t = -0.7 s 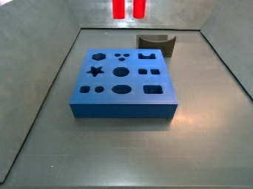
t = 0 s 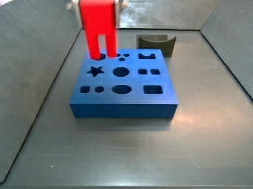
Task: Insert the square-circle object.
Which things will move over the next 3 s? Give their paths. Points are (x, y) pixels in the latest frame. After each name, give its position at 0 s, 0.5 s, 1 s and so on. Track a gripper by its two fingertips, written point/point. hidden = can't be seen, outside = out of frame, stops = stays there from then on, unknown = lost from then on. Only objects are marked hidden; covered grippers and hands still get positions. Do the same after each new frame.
red two-pronged peg: (100, 26) (98, 49) (93, 65) (85, 69) (90, 75) (101, 82) (104, 85)
blue board with shaped holes: (124, 82) (124, 82) (124, 82) (122, 82) (124, 82) (133, 82) (135, 82)
gripper: (109, 27)/(88, 28) (108, 51)/(89, 52) (105, 63)/(87, 64) (89, 67)/(71, 68) (99, 75)/(81, 74) (111, 82)/(94, 81) (112, 84)/(95, 84)

